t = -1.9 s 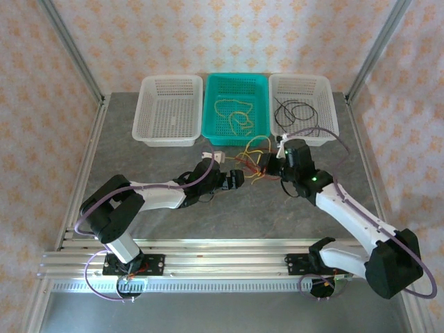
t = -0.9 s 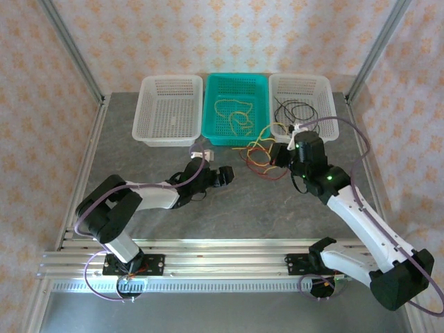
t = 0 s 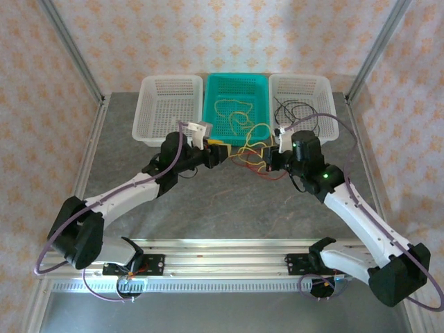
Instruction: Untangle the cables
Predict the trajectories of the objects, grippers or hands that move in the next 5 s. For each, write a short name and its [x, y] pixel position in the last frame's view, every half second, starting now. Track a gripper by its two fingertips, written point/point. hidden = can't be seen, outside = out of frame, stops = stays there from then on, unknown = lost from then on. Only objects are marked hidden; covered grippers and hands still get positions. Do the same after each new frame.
yellow cable: [254, 138] [251, 139] [251, 139] [252, 138] [253, 138] [253, 137] [251, 138] [250, 140] [245, 141] [236, 142] [233, 154]
red cable: [250, 160] [248, 165] [248, 166] [249, 165] [250, 163] [250, 162] [248, 166] [246, 164] [243, 163] [239, 166] [226, 166]
robot's left gripper: [223, 143]/[230, 146] [239, 154]/[246, 158] [242, 155]/[245, 157] [244, 152]/[244, 152] [239, 148]/[244, 152] [238, 146]/[247, 153] [243, 147]/[245, 149] [244, 148]/[244, 148] [233, 137]/[233, 137] [219, 129]/[219, 129] [219, 137]/[219, 137]
robot's right gripper: [264, 150]/[264, 150] [260, 150]/[260, 150] [260, 151]/[260, 151] [259, 152]/[259, 152] [266, 152]/[266, 152] [263, 149]/[263, 149] [261, 151]/[261, 151] [269, 149]/[269, 149] [268, 158]/[268, 158] [272, 167]/[272, 167] [275, 160]/[275, 160]

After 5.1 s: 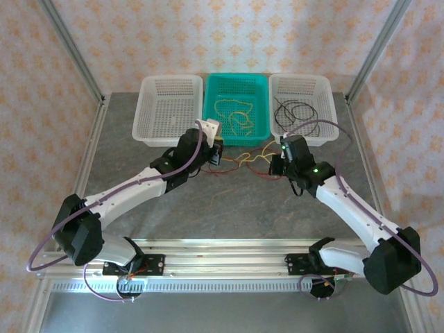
yellow cable: [233, 157] [231, 162] [228, 154] [226, 147] [225, 139] [226, 133] [224, 131] [217, 128] [211, 125] [196, 126] [207, 123]
red cable: [223, 166] [228, 166] [229, 163] [230, 161] [233, 156] [237, 152] [242, 148] [247, 138] [252, 128] [276, 121] [282, 128]
yellow cable: [260, 155] [266, 158] [268, 166] [270, 174] stops
robot's left gripper: [220, 139]/[220, 139] [224, 146]/[224, 146] [212, 144]/[212, 144] [209, 133]/[209, 133] [213, 127]/[213, 128] [206, 114]/[206, 114] [211, 116]/[211, 116] [212, 117]/[212, 118] [207, 114]/[207, 114] [176, 112]/[176, 112] [186, 109]/[186, 109]
robot's right gripper: [276, 161]/[276, 161] [280, 163]/[280, 163] [274, 169]/[280, 170] [272, 154]/[284, 158] [262, 150]/[281, 150] [252, 155]/[268, 143] [249, 154]/[259, 142] [253, 144]/[254, 144] [262, 139]/[262, 139] [293, 132]/[293, 132] [299, 141]/[299, 141]

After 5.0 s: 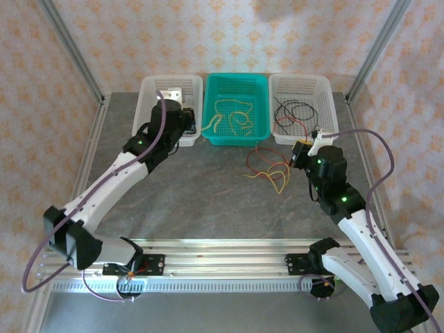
yellow cable: [207, 123] [228, 111] [238, 106] [240, 105] [236, 106] stops
red cable: [282, 128] [277, 137] [276, 138] [267, 143] [248, 152] [238, 163] [236, 164] [236, 159] [218, 138] [194, 113] [174, 95]
robot's left gripper: [186, 109]/[186, 109] [208, 96]/[208, 96] [225, 90]/[227, 90] [213, 102]/[229, 102] [206, 104]/[219, 110] [222, 135]/[231, 148] [231, 151]/[233, 153] [233, 147]/[233, 147] [212, 118]/[212, 118] [186, 94]/[186, 94] [163, 81]/[163, 81]
robot's right gripper: [299, 141]/[299, 141] [294, 146]/[294, 146] [292, 147]/[292, 147] [286, 149]/[286, 149] [268, 143]/[268, 143] [247, 156]/[247, 156] [247, 158]/[247, 158] [249, 156]/[252, 154] [251, 141]/[268, 131] [237, 132]/[256, 126] [214, 116]/[234, 112]

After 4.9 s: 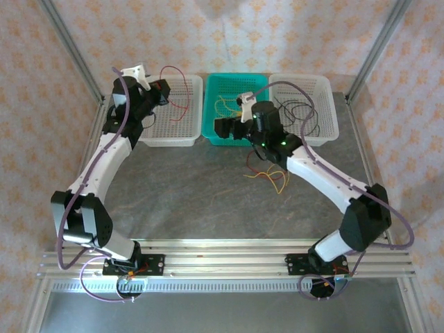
red cable: [175, 93] [173, 101] [177, 112] stops
yellow cable: [271, 178] [271, 178] [271, 178] [271, 178] [271, 178] [271, 178] [271, 178] [271, 178] [271, 177] [271, 172] [271, 168]
robot's left gripper: [166, 82]/[166, 82] [167, 88]/[167, 88] [165, 105]/[174, 97] [160, 109]/[176, 97] [189, 135]/[210, 130] [221, 153]/[243, 154] [245, 168]/[267, 173] [247, 168]/[269, 173] [251, 171]/[273, 176] [245, 167]/[267, 171] [236, 160]/[258, 164]
robot's right gripper: [217, 121]/[237, 116] [205, 108]/[227, 108] [212, 107]/[235, 109] [225, 122]/[248, 124] [252, 154]/[274, 159] [271, 164]/[291, 173] [283, 173]/[299, 181] [278, 177]/[289, 181] [281, 178]/[285, 180] [282, 177]/[282, 177] [282, 173]/[282, 173]

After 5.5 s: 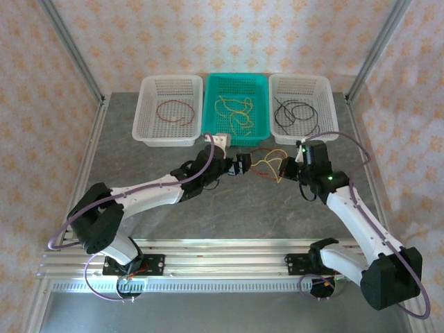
yellow cable: [271, 163] [268, 135] [251, 116] [236, 104] [234, 110] [236, 119] stops
robot's left gripper: [226, 153]/[248, 155] [208, 136]/[229, 135] [194, 118]/[215, 114] [192, 113]/[213, 108] [199, 107]/[219, 102] [200, 110]/[221, 105] [211, 123]/[234, 125] [214, 152]/[236, 154] [216, 163]/[237, 162] [208, 159]/[228, 156] [208, 161]/[227, 158]
robot's right gripper: [282, 165]/[282, 165] [283, 140]/[283, 140] [268, 118]/[268, 118] [249, 105]/[249, 105] [241, 103]/[241, 103] [242, 103]/[249, 106] [256, 107]/[264, 109] [258, 151]/[266, 152] [257, 164]/[270, 165] [252, 171]/[266, 170] [254, 175]/[267, 173]

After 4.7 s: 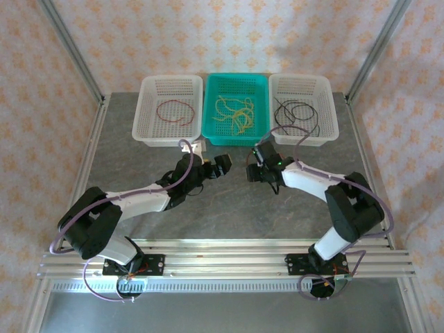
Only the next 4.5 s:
red cable: [267, 164] [267, 165] [267, 166] [271, 176] [274, 185] [276, 187] [277, 186] [278, 185] [271, 176] [263, 159]
robot's left gripper: [208, 160]/[228, 157] [208, 161]/[228, 158] [208, 161]/[228, 158] [207, 161]/[226, 157] [209, 161]/[228, 158] [224, 169]/[243, 171] [225, 169]/[245, 171] [224, 169]/[244, 171] [225, 170]/[243, 173] [225, 166]/[243, 169]
robot's right gripper: [252, 173]/[266, 171] [255, 176]/[267, 175] [256, 175]/[260, 175] [259, 172]/[259, 172] [261, 163]/[261, 163] [266, 169]/[270, 170] [265, 172]/[270, 174] [265, 172]/[266, 172] [263, 160]/[263, 160] [262, 142]/[262, 142]

